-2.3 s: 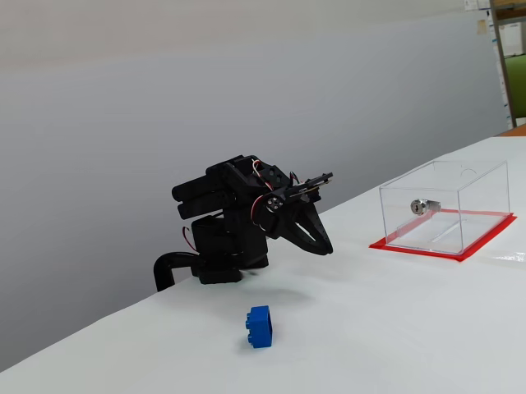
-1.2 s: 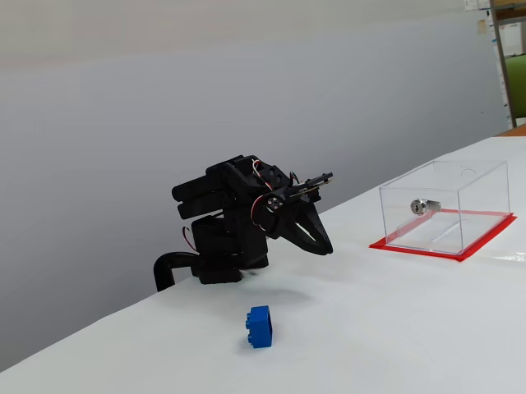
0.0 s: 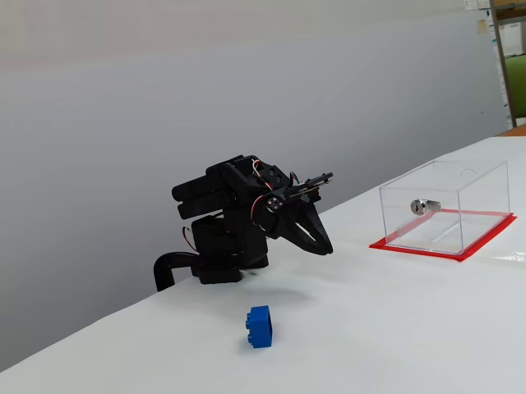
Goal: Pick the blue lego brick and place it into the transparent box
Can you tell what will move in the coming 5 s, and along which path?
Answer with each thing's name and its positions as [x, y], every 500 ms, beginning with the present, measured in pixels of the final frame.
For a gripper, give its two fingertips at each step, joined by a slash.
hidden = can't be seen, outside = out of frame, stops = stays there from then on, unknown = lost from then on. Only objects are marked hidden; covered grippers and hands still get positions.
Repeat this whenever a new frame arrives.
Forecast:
black robot gripper: [326, 253]/[331, 251] [326, 253]/[331, 251] [326, 253]/[331, 251] [326, 253]/[331, 251] [326, 253]/[331, 251] [328, 252]/[333, 250] [332, 239]/[338, 238] [336, 211]/[342, 210] [330, 189]/[337, 188] [290, 193]/[298, 192] [268, 206]/[276, 204]

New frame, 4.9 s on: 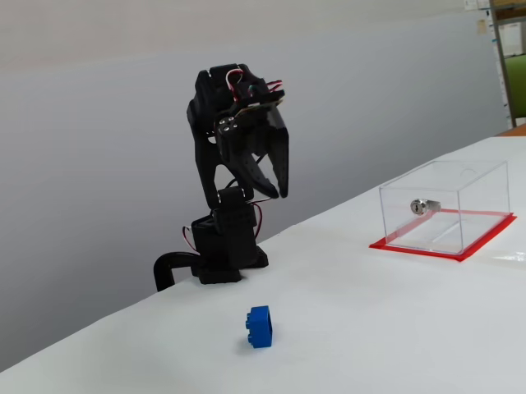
blue lego brick: [259, 327] [259, 327] [259, 327] [259, 327] [259, 327] [259, 327] [259, 327] [259, 327] [268, 329] [278, 332] [278, 332]
black robot gripper: [276, 197]/[284, 195] [235, 240]/[243, 236] [247, 248]/[255, 244] [252, 257]/[260, 253] [230, 280]/[264, 272] [218, 301]/[270, 290] [230, 315]/[280, 304] [236, 326]/[284, 314] [253, 324]/[282, 316] [266, 320]/[281, 314] [252, 317]/[283, 307]

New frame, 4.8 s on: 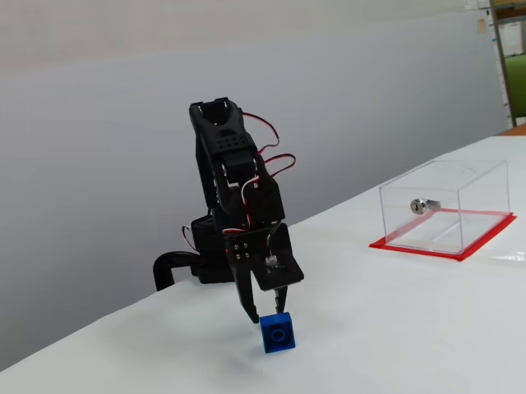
black robot gripper: [256, 322]/[280, 314] [246, 309]/[287, 298] [243, 309]/[292, 297] [247, 318]/[296, 306] [249, 327]/[299, 315] [251, 335]/[300, 323] [252, 342]/[302, 330] [255, 340]/[305, 327] [256, 342]/[305, 329] [259, 344]/[305, 331] [271, 342]/[306, 331]

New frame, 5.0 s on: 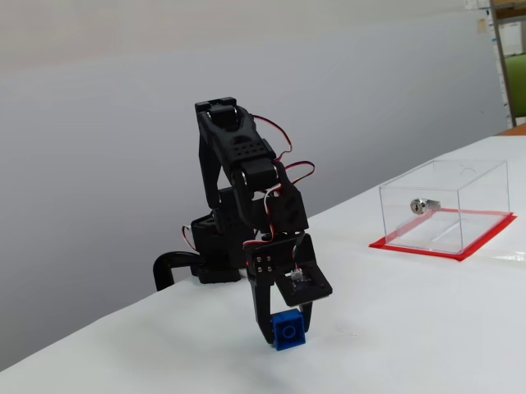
blue lego brick: [288, 329] [305, 278] [327, 220] [362, 144] [392, 110] [402, 109] [419, 126] [436, 142] [439, 184] [437, 228] [437, 228]
black robot gripper: [271, 342]/[306, 331] [289, 292]/[322, 280] [312, 233]/[343, 221] [353, 153]/[373, 142] [392, 117]/[400, 110] [409, 113]/[410, 109] [428, 130]/[428, 126] [446, 147]/[445, 144] [447, 147]/[444, 143] [447, 145]/[444, 142] [438, 128]/[437, 127]

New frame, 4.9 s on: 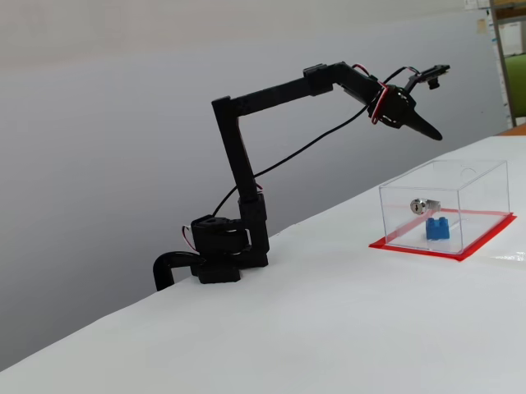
black robot gripper: [441, 139]/[440, 137] [426, 87]/[426, 85] [388, 100]/[391, 98] [349, 145]/[354, 143] [331, 209]/[337, 207] [333, 235]/[339, 233] [326, 251]/[332, 249] stops

